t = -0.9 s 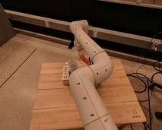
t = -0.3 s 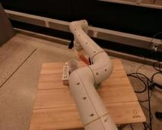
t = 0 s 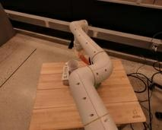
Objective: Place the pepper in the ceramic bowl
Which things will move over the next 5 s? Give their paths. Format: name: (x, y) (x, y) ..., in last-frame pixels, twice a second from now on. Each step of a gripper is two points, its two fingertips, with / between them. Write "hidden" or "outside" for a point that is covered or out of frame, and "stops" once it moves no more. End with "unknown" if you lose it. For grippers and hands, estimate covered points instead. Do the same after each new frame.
red pepper: (84, 59) (88, 56) (90, 54) (90, 54) (90, 54) (90, 54) (90, 54) (90, 57) (91, 61) (90, 62) hidden
robot's right gripper: (80, 58)/(81, 58) (84, 55)/(85, 54) (86, 53)/(87, 53) (86, 53)/(87, 53) (86, 54)/(87, 53) (86, 54)/(87, 53) (86, 54)/(87, 53) (86, 55)/(86, 54) (87, 60)/(87, 60) (85, 60)/(86, 60) (86, 61)/(86, 61)

